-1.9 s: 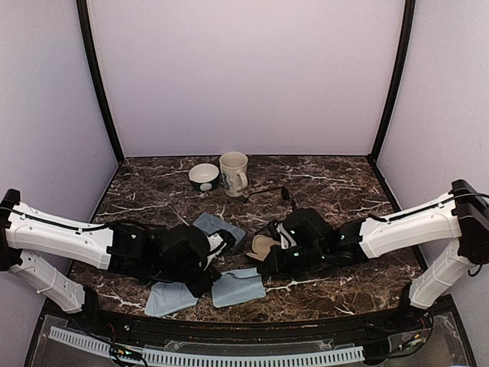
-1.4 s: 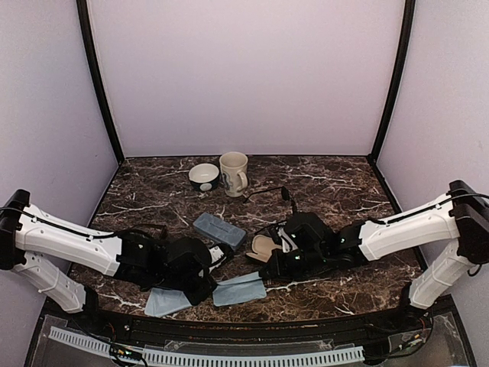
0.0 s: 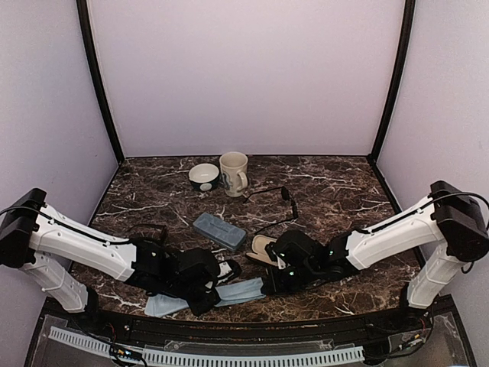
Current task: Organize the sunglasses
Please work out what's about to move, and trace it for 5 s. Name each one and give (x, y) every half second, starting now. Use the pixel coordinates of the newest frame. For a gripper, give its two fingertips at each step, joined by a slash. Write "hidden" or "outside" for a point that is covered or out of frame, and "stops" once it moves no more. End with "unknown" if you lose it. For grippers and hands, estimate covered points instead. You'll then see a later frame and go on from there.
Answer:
light blue cleaning cloth: (240, 291) (240, 293) (240, 295) (240, 295) (240, 295) (240, 295) (239, 295) (239, 294) (242, 289) (254, 273) (270, 256)
robot's left gripper: (218, 300)/(218, 300) (218, 304)/(221, 309) (216, 294)/(222, 304) (212, 279)/(221, 289) (211, 285)/(219, 292) (214, 290)/(216, 292) (214, 288)/(214, 289) (214, 288)/(215, 289) (218, 284)/(218, 285) (234, 264)/(234, 265) (255, 238)/(255, 239)
robot's right gripper: (262, 291)/(263, 291) (262, 293)/(265, 293) (262, 290)/(271, 289) (255, 279)/(265, 277) (256, 281)/(267, 278) (253, 281)/(264, 278) (253, 280)/(262, 275) (255, 280)/(259, 277) (259, 278)/(259, 278) (268, 261)/(268, 261) (294, 253)/(295, 252)

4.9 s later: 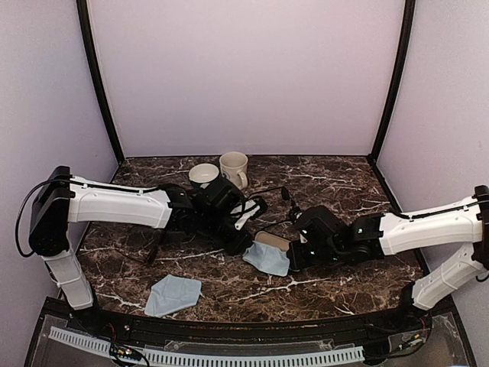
robot's left gripper: (250, 244)/(250, 244) (257, 236)/(257, 237) (257, 242)/(257, 242) (258, 244)/(258, 244) (257, 245)/(258, 246) (256, 244)/(259, 247) (255, 238)/(261, 244) (251, 238)/(259, 246) (231, 227)/(245, 238) (205, 227)/(223, 239) (169, 230)/(187, 236)
robot's right gripper: (289, 253)/(289, 253) (298, 253)/(298, 253) (296, 257)/(296, 257) (295, 259)/(296, 259) (295, 261)/(295, 261) (294, 262)/(296, 261) (296, 258)/(300, 257) (293, 259)/(300, 257) (285, 250)/(302, 246) (281, 224)/(301, 220) (265, 226)/(285, 222)

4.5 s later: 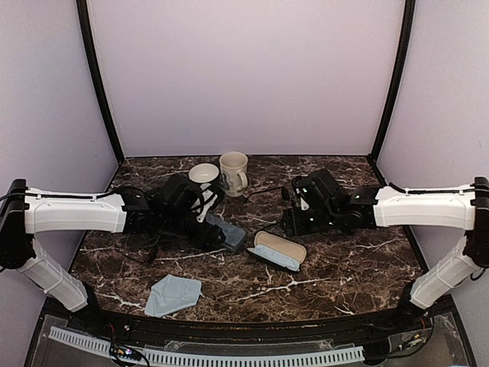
brown sunglasses: (145, 243) (145, 243) (145, 243) (145, 243) (147, 242) (154, 239) (162, 238) stops
robot's left gripper: (206, 227)/(224, 238) (171, 231)/(191, 238) (137, 225)/(154, 224) (149, 228)/(167, 222) (160, 229)/(174, 223) (176, 233)/(188, 229) (181, 240)/(193, 238) (142, 223)/(155, 221) (138, 234)/(148, 234) (143, 228)/(150, 228) (146, 228)/(149, 228)
robot's right gripper: (281, 224)/(301, 221) (266, 225)/(286, 221) (262, 227)/(282, 222) (261, 230)/(279, 223) (260, 231)/(279, 224) (260, 232)/(279, 226) (258, 233)/(276, 227) (255, 235)/(274, 228) stops

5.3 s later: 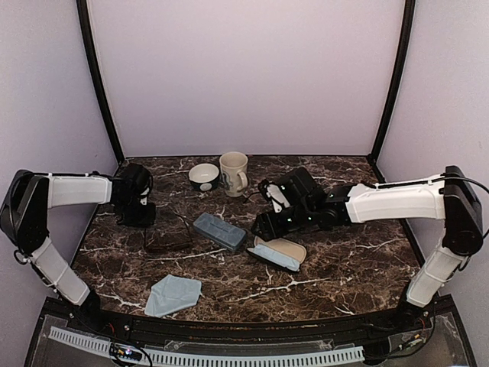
brown sunglasses: (167, 235) (178, 227) (186, 223) (192, 227) (193, 228) (193, 229) (193, 229) (196, 231) (199, 234) (203, 238) (205, 239)
robot's left gripper: (147, 224)/(148, 224) (159, 205)/(160, 205) (166, 197)/(167, 197) (174, 202)/(175, 202) (176, 201)/(177, 201) (176, 201)/(177, 201) (178, 202)/(179, 202) (180, 200)/(181, 200) (182, 203)/(183, 204) (189, 217)/(190, 217) (189, 210)/(190, 210)
robot's right gripper: (252, 230)/(270, 224) (232, 206)/(249, 200) (218, 199)/(230, 197) (215, 206)/(222, 205) (214, 209)/(217, 209) (211, 212)/(213, 212) (203, 223)/(205, 223) (195, 232)/(197, 231) (192, 233)/(197, 232) (220, 222)/(236, 218) (218, 237)/(236, 240)

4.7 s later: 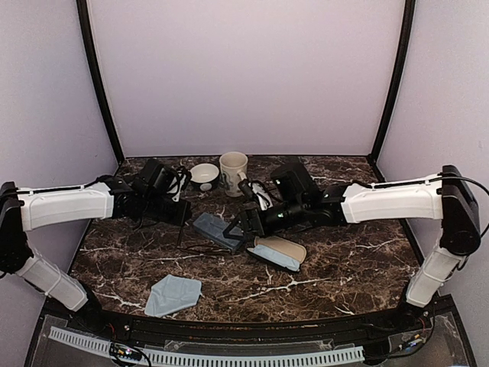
brown sunglasses: (205, 240) (205, 238) (205, 237) (205, 237) (205, 237) (206, 237) (210, 238) (215, 238) (218, 238) (220, 237) (222, 242)
robot's left gripper: (189, 215)/(190, 215) (189, 210)/(190, 210) (188, 206)/(189, 206) (188, 206)/(189, 206) (188, 206)/(189, 206) (188, 206)/(190, 206) (186, 203)/(199, 205) (177, 199)/(191, 202) (167, 198)/(176, 198) (186, 205)/(194, 206) (213, 218)/(220, 221)
robot's right gripper: (224, 235)/(243, 232) (217, 240)/(234, 245) (215, 242)/(227, 249) (214, 242)/(225, 248) (215, 244)/(223, 249) (217, 246)/(223, 249) (223, 251)/(231, 252) (233, 247)/(240, 242) (240, 248)/(246, 241) stops

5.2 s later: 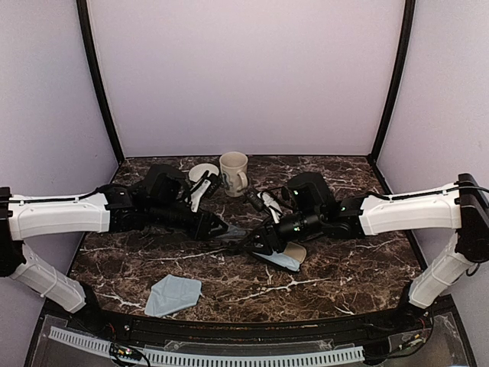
brown sunglasses: (223, 244) (223, 244) (223, 244) (223, 245) (224, 244) (226, 245) (226, 245) (226, 245) (227, 245) (230, 246) (235, 248)
robot's left gripper: (219, 224)/(226, 228) (220, 226)/(227, 232) (220, 227)/(228, 236) (216, 213)/(227, 234) (223, 224)/(226, 253) (223, 234)/(226, 261) (225, 240)/(228, 259) (224, 242)/(227, 256) (224, 246)/(226, 256) (222, 243)/(224, 252) (227, 246)/(229, 254)
robot's right gripper: (240, 246)/(246, 240) (240, 245)/(247, 239) (242, 246)/(248, 240) (244, 245)/(251, 242) (245, 245)/(252, 247) (244, 245)/(250, 248) (245, 245)/(250, 248) (245, 245)/(250, 248) (244, 244)/(249, 247) (247, 247)/(257, 250) (267, 241)/(283, 237)

